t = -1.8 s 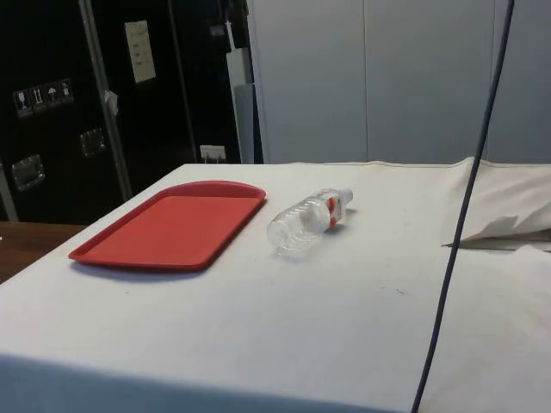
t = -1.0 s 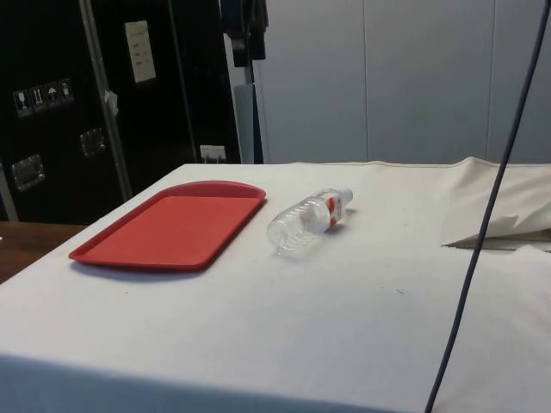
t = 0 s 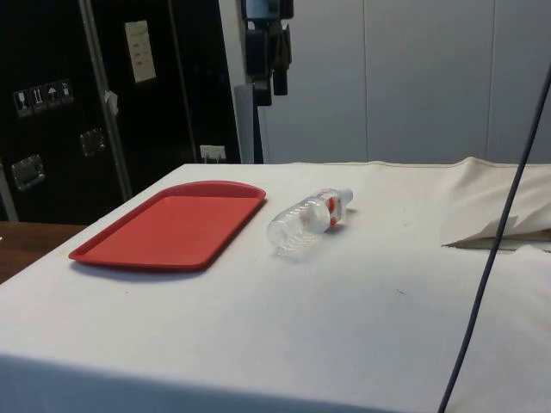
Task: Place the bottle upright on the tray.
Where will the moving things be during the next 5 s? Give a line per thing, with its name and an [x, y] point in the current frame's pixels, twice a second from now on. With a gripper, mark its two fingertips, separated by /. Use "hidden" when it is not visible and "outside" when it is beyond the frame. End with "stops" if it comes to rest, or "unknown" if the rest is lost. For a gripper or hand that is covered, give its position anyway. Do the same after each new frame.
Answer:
black two-finger gripper: [264, 104]/[281, 94] [275, 121]/[292, 109] [281, 137]/[302, 124] [286, 151]/[311, 137] [289, 159]/[316, 144] [291, 160]/[320, 145] [290, 161]/[322, 147] [290, 164]/[324, 149] [289, 164]/[326, 150] [288, 164]/[327, 151] [287, 165]/[329, 153]

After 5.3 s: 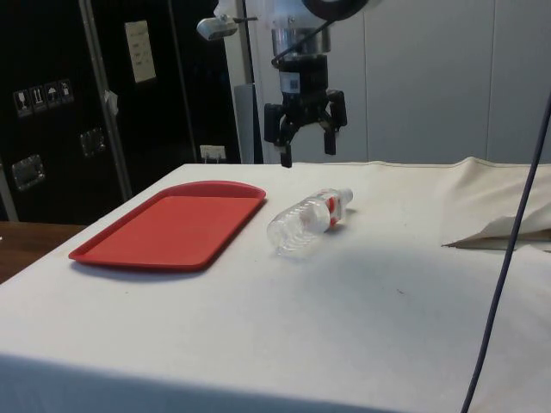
black two-finger gripper: [287, 166]/[331, 154] [288, 169]/[334, 157] [289, 172]/[337, 160] [290, 175]/[341, 163] [291, 175]/[343, 165] [293, 176]/[346, 166] [292, 174]/[346, 165] [290, 172]/[345, 164] [295, 170]/[349, 163] stops

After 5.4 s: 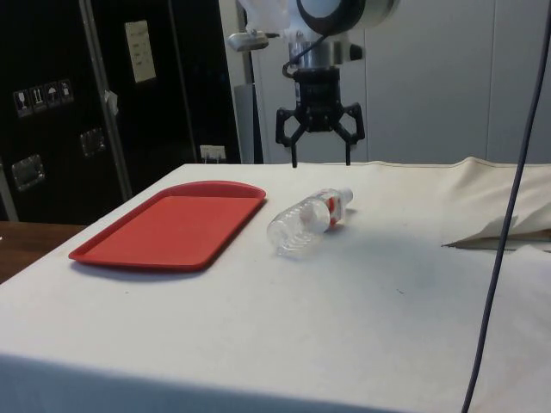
black two-finger gripper: [294, 166]/[348, 164] [293, 166]/[345, 166] [291, 165]/[343, 167] [289, 165]/[340, 169] [288, 166]/[338, 171] [290, 170]/[338, 176] [291, 174]/[337, 181] [292, 178]/[336, 184] [293, 180]/[335, 187] [298, 180]/[337, 187] [306, 179]/[344, 186]

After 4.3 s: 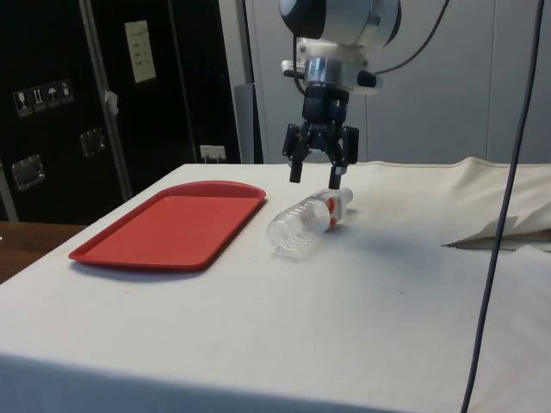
black two-finger gripper: [294, 181]/[334, 188] [303, 180]/[341, 187] [312, 178]/[350, 185] [315, 177]/[354, 184] [311, 176]/[350, 184] [307, 176]/[349, 188] [307, 177]/[350, 190] [308, 177]/[351, 191] [310, 180]/[352, 195] [312, 183]/[353, 197] [313, 185]/[353, 199]

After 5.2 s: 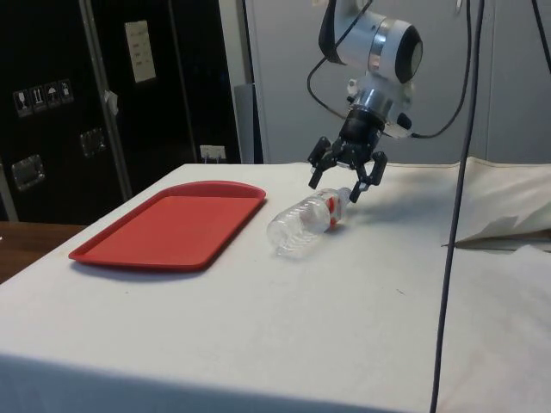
black two-finger gripper: [313, 187]/[353, 200] [311, 188]/[350, 202] [311, 188]/[350, 203] [310, 192]/[350, 206] [308, 193]/[348, 208] [306, 195]/[346, 210] [305, 196]/[346, 212] [306, 197]/[347, 213] [305, 198]/[347, 214] [305, 199]/[344, 215] [305, 201]/[337, 216]

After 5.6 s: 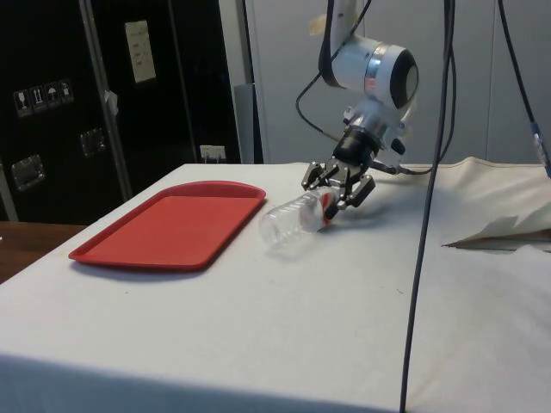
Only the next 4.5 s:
clear plastic bottle with red label: [301, 215] [300, 211] [300, 211] [298, 201] [296, 191] [293, 174] [288, 150] [284, 130] [283, 123] [284, 128]
black two-finger gripper: [306, 202]/[328, 217] [305, 199]/[325, 211] [305, 199]/[325, 211] [302, 189]/[321, 201] [299, 178]/[318, 190] [296, 161]/[316, 173] [292, 138]/[311, 150] [287, 118]/[307, 130] [287, 111]/[307, 122] [287, 114]/[307, 126]

